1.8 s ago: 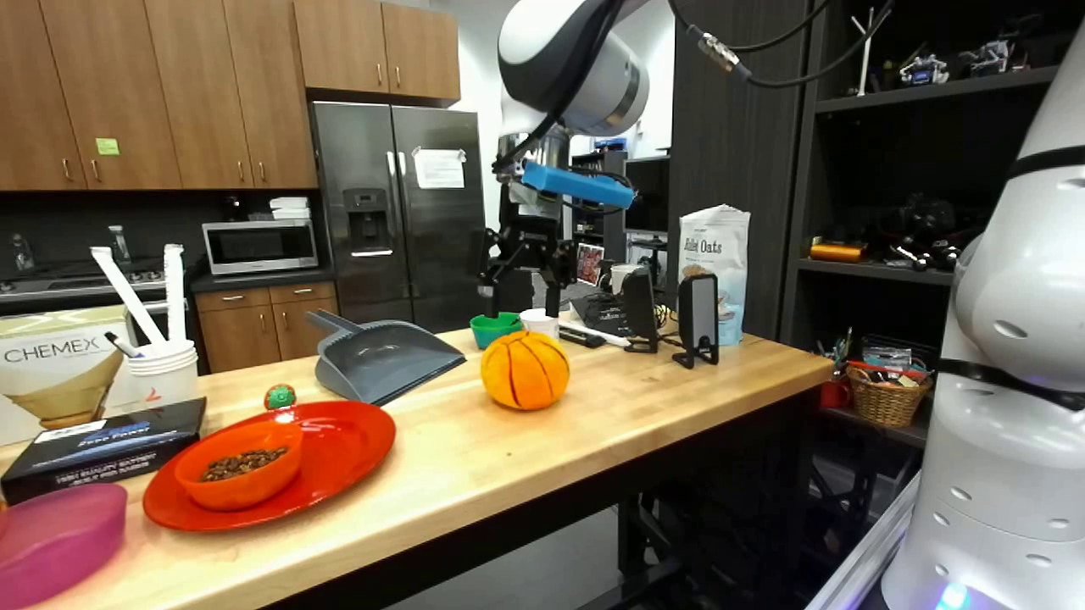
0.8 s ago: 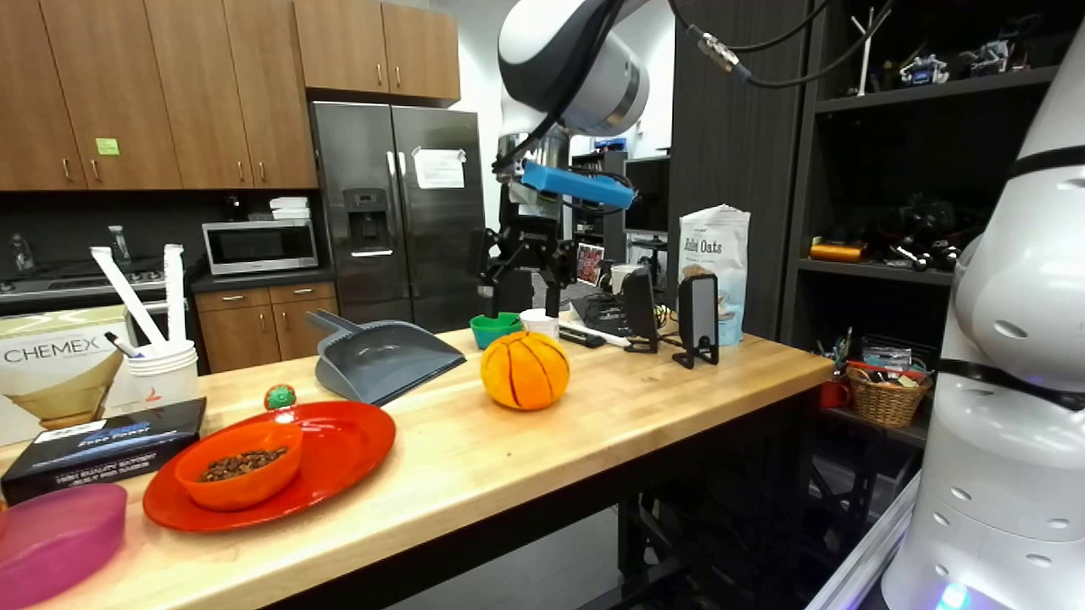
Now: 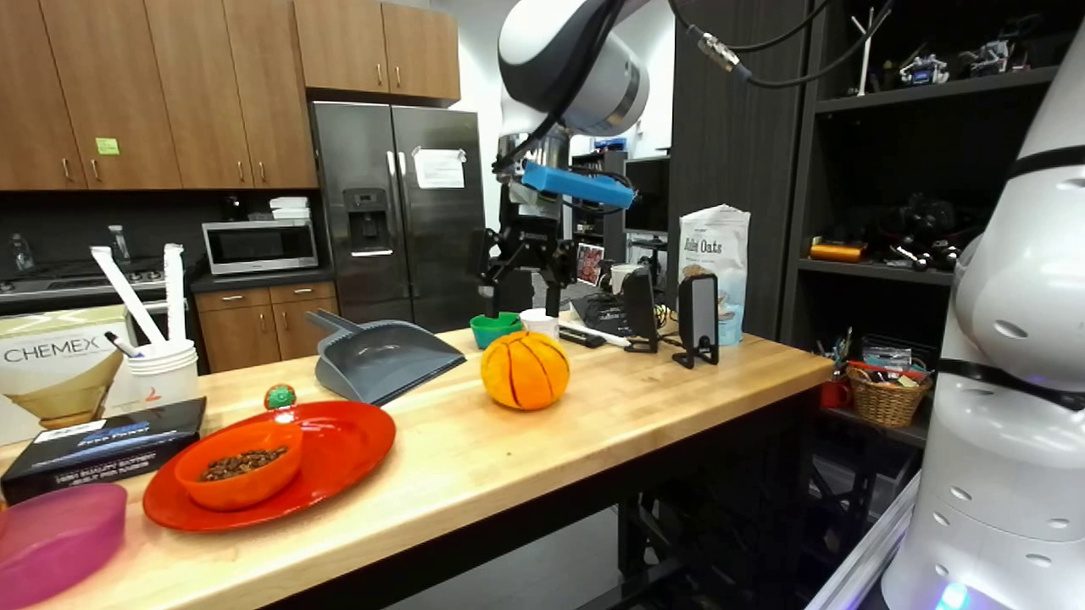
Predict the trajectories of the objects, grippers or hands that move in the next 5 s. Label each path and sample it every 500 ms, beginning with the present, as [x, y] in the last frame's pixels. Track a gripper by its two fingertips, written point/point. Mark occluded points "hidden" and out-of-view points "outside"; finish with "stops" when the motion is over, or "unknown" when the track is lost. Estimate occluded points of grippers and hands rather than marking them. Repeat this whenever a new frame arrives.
gripper: [549, 321]/[494, 322] [554, 315]/[503, 322] [574, 321]/[518, 331] [591, 325]/[530, 336] [553, 322]/[487, 321] [548, 319]/[485, 319] [545, 323]/[478, 319] [536, 293]/[483, 301] [526, 296]/[482, 308] [516, 300]/[474, 312] [514, 297]/[471, 308]

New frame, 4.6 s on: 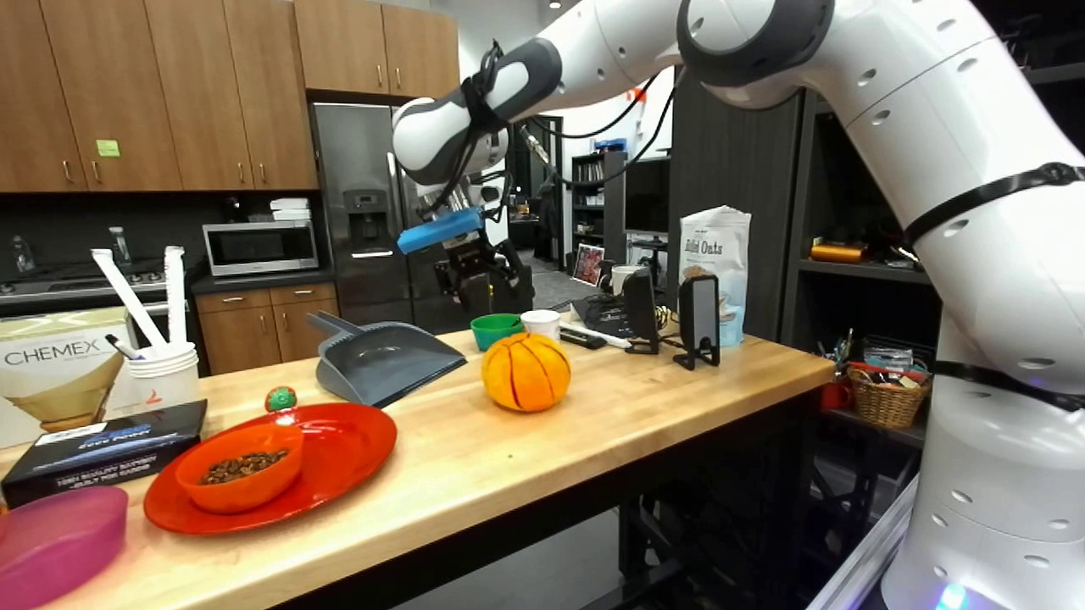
gripper: [515, 300]/[473, 312] [513, 292]/[471, 302] [537, 257]/[495, 262] [562, 263]/[519, 269] [576, 281]/[534, 289] [565, 293]/[525, 297] [566, 294]/[527, 298] [612, 260]/[565, 264] [691, 263]/[629, 264] [788, 294]/[705, 294] [823, 291]/[733, 291]

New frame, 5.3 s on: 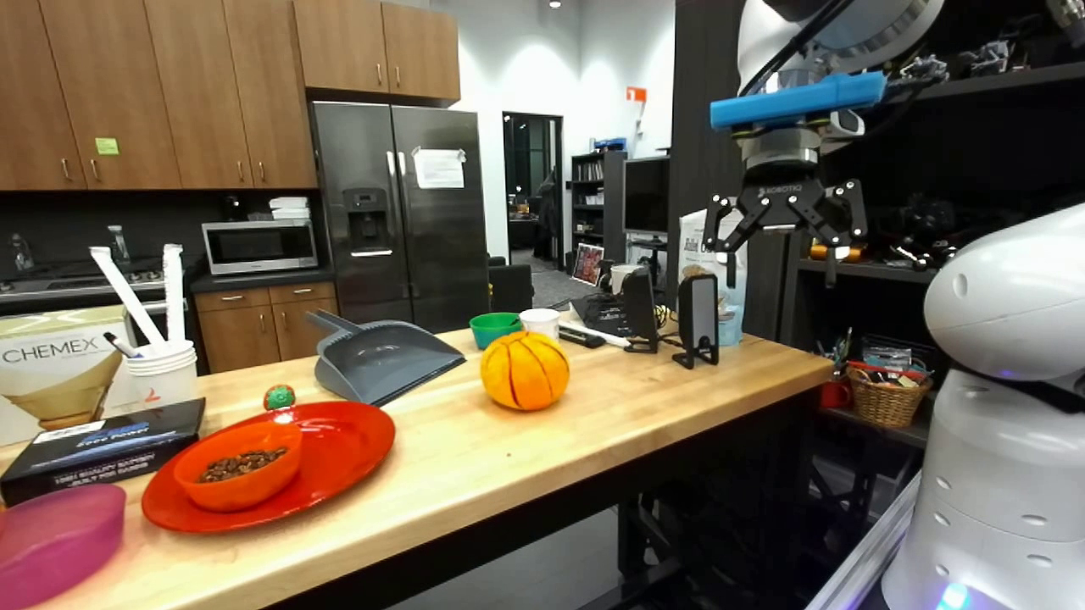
gripper: [823, 291]/[733, 292] [771, 304]/[688, 299] [710, 331]/[636, 326] [683, 347]/[613, 347] [661, 358]/[593, 361] [638, 357]/[573, 362] [642, 367]/[578, 377] [635, 365]/[574, 375] [622, 368]/[561, 378] stops

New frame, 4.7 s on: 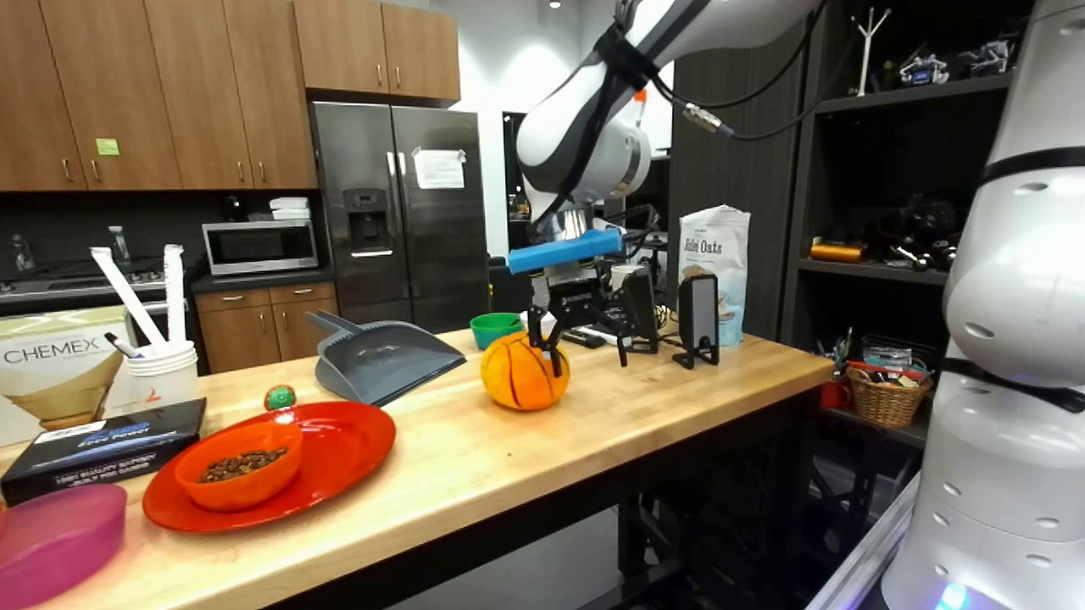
orange plush pumpkin: [526, 371] [520, 368] [511, 363] [505, 359] stops
gripper: [622, 369]/[561, 379] [614, 376]/[557, 385] [577, 380]/[522, 383] [536, 390]/[481, 388] [532, 390]/[476, 387] [532, 390]/[476, 387] [528, 386]/[474, 389] [525, 379]/[482, 390] [526, 387]/[485, 400] [548, 411]/[506, 429] [565, 393]/[522, 412]

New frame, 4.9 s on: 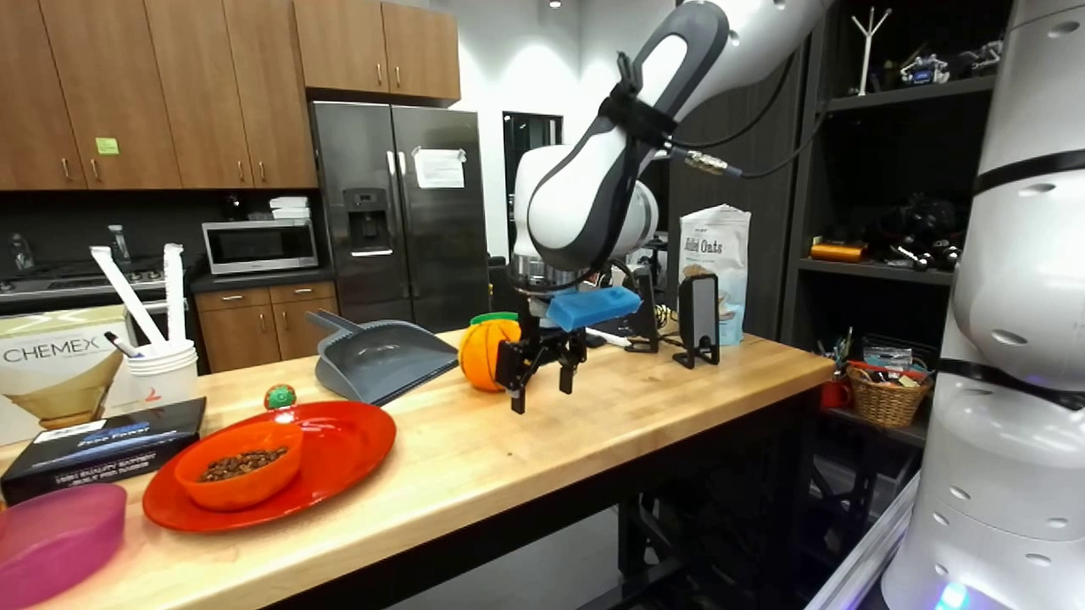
gripper: [563, 395]/[520, 414] [570, 393]/[526, 414] [570, 400]/[525, 423] [572, 404]/[526, 427] [571, 397]/[527, 419] [580, 380]/[538, 400] [569, 376]/[528, 396] [542, 376]/[502, 397] [529, 372]/[489, 392] stops

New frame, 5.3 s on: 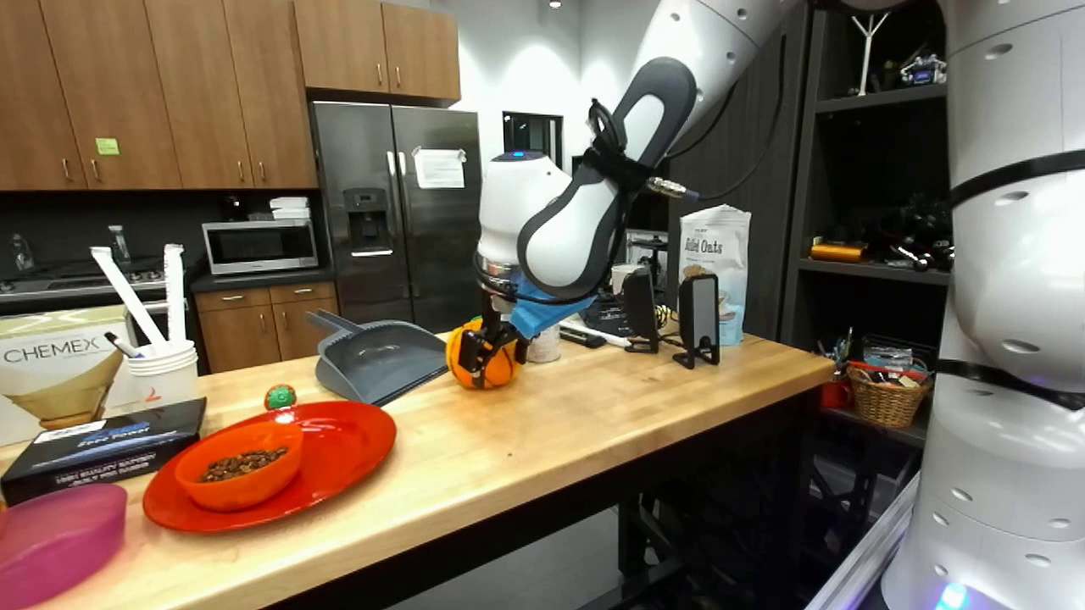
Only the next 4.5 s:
orange plush pumpkin: [487, 354] [478, 352] [463, 349] [453, 350] stops
gripper: [518, 364]/[480, 386] [508, 361]/[472, 383] [492, 361]/[459, 385] [410, 349]/[370, 373] [399, 350]/[358, 373] [396, 356]/[354, 379] [400, 336]/[357, 354] [427, 291]/[385, 306] [484, 314]/[444, 334] [536, 341]/[502, 369]

